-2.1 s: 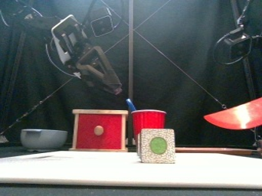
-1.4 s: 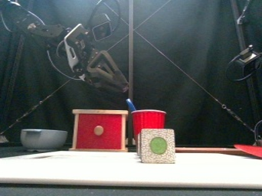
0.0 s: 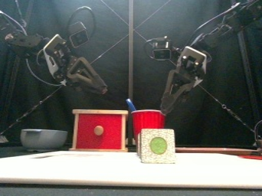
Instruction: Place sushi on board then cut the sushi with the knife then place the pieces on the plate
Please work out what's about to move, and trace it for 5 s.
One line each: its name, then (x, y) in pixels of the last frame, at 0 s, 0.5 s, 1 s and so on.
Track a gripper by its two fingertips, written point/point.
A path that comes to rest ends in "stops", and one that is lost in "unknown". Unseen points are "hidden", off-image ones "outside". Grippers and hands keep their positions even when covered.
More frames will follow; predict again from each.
sushi piece with red centre: hidden hidden hidden hidden hidden (180, 116) (183, 137) (184, 140) (185, 142) (186, 144) (186, 144)
sushi piece with green centre: (149, 145) (149, 145) (149, 145) (148, 145) (147, 144) (147, 144) (147, 144) (147, 144) (147, 144) (149, 143) (159, 134)
robot's left gripper: (97, 95)/(95, 88) (94, 98)/(91, 92) (91, 101)/(89, 95) (90, 101)/(88, 96) (90, 102)/(88, 96) stops
robot's right gripper: (161, 103)/(161, 111) (145, 117)/(146, 122) (142, 123)/(143, 127) (140, 136)/(142, 138) (151, 124)/(153, 127) (175, 115)/(178, 118) (176, 140)/(181, 141) (178, 145)/(186, 146) (165, 113)/(169, 118) (150, 111)/(152, 117) (139, 121)/(142, 127)

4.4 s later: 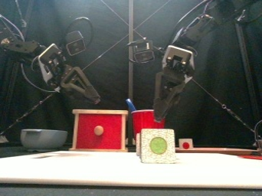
sushi piece with green centre: (147, 144) (157, 136) (167, 127) (176, 119) (186, 129) (196, 140) (200, 144) stops
sushi piece with red centre: (153, 145) (153, 145) (153, 145) (153, 145) (153, 145) (153, 145) (153, 145) (153, 145) (153, 145) (153, 145) (169, 135)
robot's right gripper: (153, 109)/(154, 116) (140, 118)/(143, 124) (138, 133)/(140, 136) (165, 114)/(168, 118) (187, 124)/(192, 126) (190, 143)/(196, 144) (183, 125)/(190, 127) (167, 96)/(166, 103) (152, 103)/(150, 111) (148, 121)/(146, 127) (148, 136)/(147, 138)

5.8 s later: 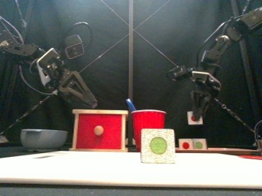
sushi piece with red centre: (195, 118) (202, 129) (209, 140) (213, 146) stops
sushi piece with green centre: (158, 146) (158, 146) (158, 146) (158, 146) (158, 146) (158, 146) (158, 146) (174, 108) (200, 119) (215, 135) (221, 144)
robot's right gripper: (190, 119)/(194, 122) (202, 142)/(209, 143) (200, 137)/(208, 138) (176, 98)/(178, 105) (160, 79)/(156, 96) (148, 102)/(145, 117) (148, 128)/(145, 137) (164, 102)/(163, 111) (192, 120)/(196, 123) (207, 138)/(213, 139) (208, 145)/(217, 146)

